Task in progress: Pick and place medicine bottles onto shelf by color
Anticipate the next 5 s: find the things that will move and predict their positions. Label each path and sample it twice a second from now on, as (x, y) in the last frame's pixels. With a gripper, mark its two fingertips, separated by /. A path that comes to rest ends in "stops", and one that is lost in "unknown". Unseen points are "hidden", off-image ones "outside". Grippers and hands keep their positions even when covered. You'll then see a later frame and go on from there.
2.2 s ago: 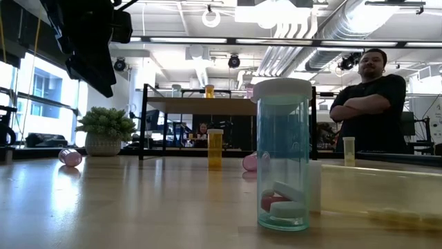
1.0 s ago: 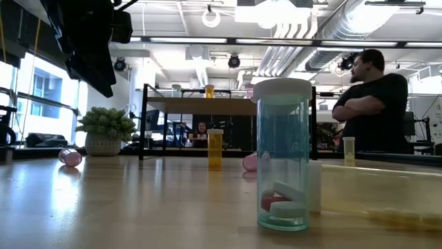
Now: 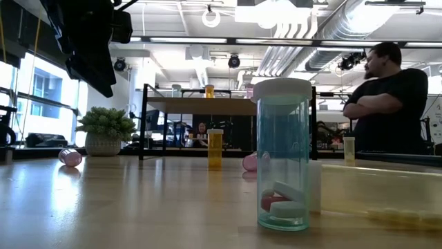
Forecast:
teal pill bottle with white cap: hidden hidden hidden (392, 104) (320, 86) (267, 82) (242, 57) (234, 38) (237, 36) (243, 43) (244, 60)
robot's left gripper: (110, 96)/(113, 85) (114, 94)/(115, 83) (120, 91)/(120, 79) (145, 72)/(142, 58) (161, 54)/(156, 41) (167, 49)/(160, 35) (168, 35)/(163, 18) (162, 43)/(161, 25) (198, 47)/(196, 29) (233, 28)/(230, 9) (242, 41)/(240, 22)
robot's right gripper: outside outside outside (394, 121)/(391, 125) (316, 110)/(316, 114) (268, 96)/(269, 101) (243, 68)/(244, 73) (236, 48)/(236, 54) (243, 46)/(243, 54) (249, 51)/(249, 59) (252, 54)/(252, 62)

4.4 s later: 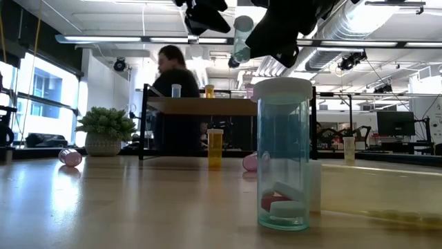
teal pill bottle with white cap: (242, 39) (244, 56) (245, 73) (252, 155) (277, 166) stops
robot's left gripper: (229, 30)/(226, 12) (241, 43)/(239, 24) (245, 36)/(243, 15) (199, 58)/(194, 38) (169, 66)/(155, 51) (140, 113)/(124, 107) (119, 131)/(103, 129) (129, 128)/(119, 128) (125, 107)/(117, 106) (117, 88)/(110, 85) (119, 86)/(113, 82)
robot's right gripper: (249, 50)/(249, 58) (252, 54)/(252, 62) (250, 53)/(250, 60) (253, 59)/(253, 64) (272, 75)/(271, 80) (285, 81)/(281, 92) (280, 101)/(274, 109) (282, 78)/(275, 88) (314, 119)/(305, 122) (295, 127)/(286, 129) (301, 158)/(290, 157)

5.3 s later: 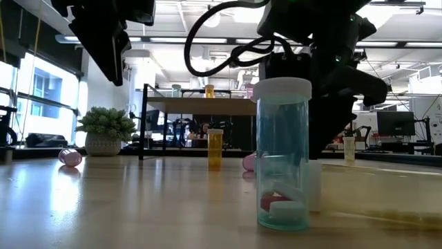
teal pill bottle with white cap: (277, 166) (277, 166) (269, 157) (251, 123) (226, 78) (209, 46) (198, 21) (199, 23) (201, 24) (202, 25) (211, 44)
robot's left gripper: (119, 86)/(113, 82) (119, 86)/(113, 82) (115, 86)/(108, 81) (111, 90)/(104, 78) (152, 71)/(155, 43) (178, 50)/(186, 16) (190, 38)/(199, 3) (191, 31)/(198, 0) (192, 25)/(195, 8) (195, 34)/(198, 19) (202, 53)/(205, 42)
robot's right gripper: (303, 168)/(293, 165) (303, 174)/(296, 172) (297, 166)/(290, 165) (279, 135)/(271, 136) (246, 88)/(240, 85) (229, 62)/(223, 58) (216, 39)/(211, 35) (217, 41)/(212, 36) (217, 41)/(211, 36) (218, 42)/(210, 35) (230, 50)/(222, 39)

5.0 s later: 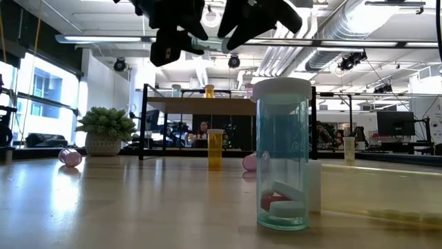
teal pill bottle with white cap: (211, 44) (213, 51) (204, 44) (190, 37) (169, 32) hidden hidden hidden hidden hidden hidden
robot's left gripper: (202, 53)/(205, 42) (204, 61)/(207, 53) (199, 56)/(203, 52) (183, 46)/(188, 44) (156, 35)/(162, 35) (144, 30)/(151, 30) (144, 20)/(152, 19) (148, 15)/(156, 15) (164, 7)/(170, 4) outside outside
robot's right gripper: (230, 50)/(222, 39) (242, 34)/(238, 25) (245, 10)/(244, 7) outside outside outside outside outside outside/(203, 3) outside outside

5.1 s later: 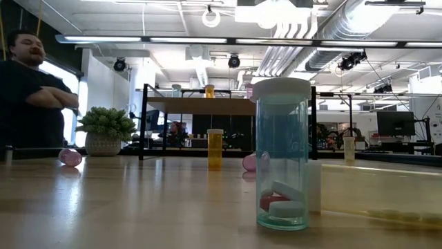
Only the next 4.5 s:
teal pill bottle with white cap: hidden hidden hidden hidden (210, 1) (222, 12) (219, 18) (210, 15) (200, 10) (195, 6)
robot's left gripper: outside outside outside outside outside outside (196, 10)/outside (196, 7)/outside (190, 11)/outside (191, 12)/outside
robot's right gripper: outside outside outside outside outside (216, 11)/(217, 18) (214, 19)/(214, 28) (205, 15)/(206, 25) (190, 6)/(192, 18) (186, 0)/(187, 12)

